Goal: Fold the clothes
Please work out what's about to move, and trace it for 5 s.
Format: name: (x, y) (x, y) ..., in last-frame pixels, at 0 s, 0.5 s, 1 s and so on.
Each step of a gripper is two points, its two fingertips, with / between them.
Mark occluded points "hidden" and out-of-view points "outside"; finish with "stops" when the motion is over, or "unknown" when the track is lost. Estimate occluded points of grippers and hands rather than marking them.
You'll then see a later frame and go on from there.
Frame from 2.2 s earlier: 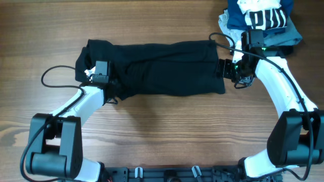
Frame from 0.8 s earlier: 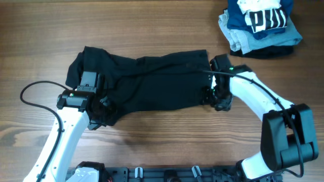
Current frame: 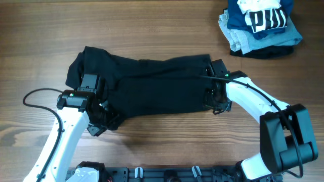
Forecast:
black shirt: (138, 86) (139, 84) (140, 77) (140, 76) (141, 77) (141, 77) (148, 76) (161, 76) (158, 76) (155, 76) (153, 76)
robot's left gripper: (112, 124)/(112, 124) (118, 106)/(118, 106) (96, 76)/(96, 76) (96, 73)/(96, 72) (89, 82)/(105, 66) (80, 84)/(100, 69) (60, 95)/(78, 76) (60, 97)/(77, 78) (61, 97)/(78, 78) (62, 96)/(80, 77) (86, 82)/(104, 68)
robot's right gripper: (214, 106)/(214, 106) (213, 92)/(214, 92) (215, 69)/(215, 69) (209, 64)/(213, 65) (203, 63)/(225, 66) (201, 70)/(215, 70) (202, 66)/(202, 66) (238, 70)/(238, 70) (211, 63)/(212, 63) (169, 75)/(183, 71) (168, 68)/(188, 61)

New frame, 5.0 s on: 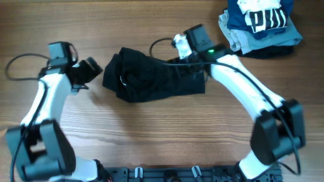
black shirt: (153, 76) (153, 76) (153, 82) (142, 82) (149, 78) (158, 78) (158, 79) (159, 79) (156, 80) stops
robot's left gripper: (83, 83)/(101, 68) (105, 75)/(122, 67) (117, 84)/(118, 84) (106, 76)/(106, 76) (131, 61)/(131, 61) (163, 60)/(164, 60) (164, 63)/(176, 62) (165, 59)/(184, 58) (84, 44)/(103, 29) (80, 54)/(100, 39) (81, 56)/(100, 41)
robot's right gripper: (166, 70)/(186, 63) (177, 63)/(198, 57) (187, 61)/(190, 60) (180, 71)/(180, 71) (177, 74)/(177, 74) (180, 69)/(180, 69) (215, 31)/(216, 31) (214, 33)/(217, 33) (168, 54)/(182, 53) (153, 78)/(170, 74) (152, 69)/(164, 66)

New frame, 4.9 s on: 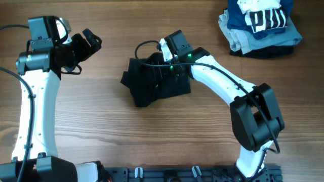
black shirt: (156, 80) (156, 80) (161, 81) (166, 79) (168, 79) (167, 79) (167, 80) (166, 81) (165, 81) (168, 82) (168, 82)
robot's left gripper: (81, 56)/(101, 41) (81, 58)/(101, 42) (82, 59)/(101, 43) (82, 59)/(101, 43) (81, 58)/(101, 43) (72, 57)/(94, 43) (71, 58)/(93, 44) (71, 60)/(93, 45) stops
robot's right gripper: (152, 72)/(167, 68) (160, 73)/(161, 73) (175, 70)/(175, 70) (194, 70)/(195, 70) (186, 66)/(200, 65) (167, 76)/(178, 66) (160, 78)/(169, 66) (163, 78)/(167, 74) (171, 86)/(171, 86) (190, 94)/(192, 94) (192, 89)/(202, 89)

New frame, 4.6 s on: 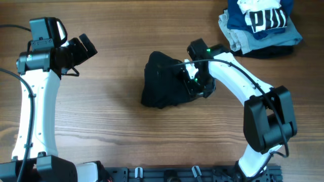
black shirt: (168, 82) (168, 82) (166, 82) (163, 82) (158, 82) (192, 34) (221, 19) (250, 4) hidden (266, 8) (267, 9)
robot's right gripper: (190, 99)/(198, 97) (194, 84)/(207, 83) (183, 81)/(202, 82) (177, 76)/(186, 77) (176, 73)/(177, 73) (194, 26)/(195, 26) outside outside outside outside/(292, 6) outside/(296, 11)

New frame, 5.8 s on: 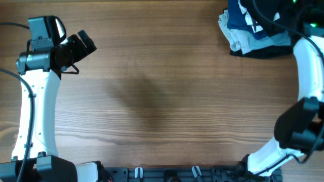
robot's right gripper: outside outside/(280, 4) (260, 1)/(281, 7) outside (276, 14)/(317, 2) (269, 25)/(308, 15) (236, 65)/(270, 57) (220, 96)/(248, 87) (218, 98)/(245, 91) stops

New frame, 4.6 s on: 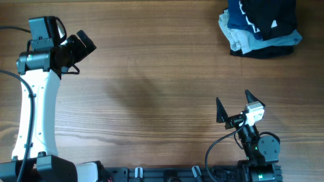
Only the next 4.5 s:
robot's left gripper: (71, 59)/(92, 42) (74, 59)/(94, 43) (89, 52)/(114, 47) (81, 81)/(106, 79) (83, 93)/(107, 91) (83, 95)/(108, 94) (85, 97)/(108, 95) stops

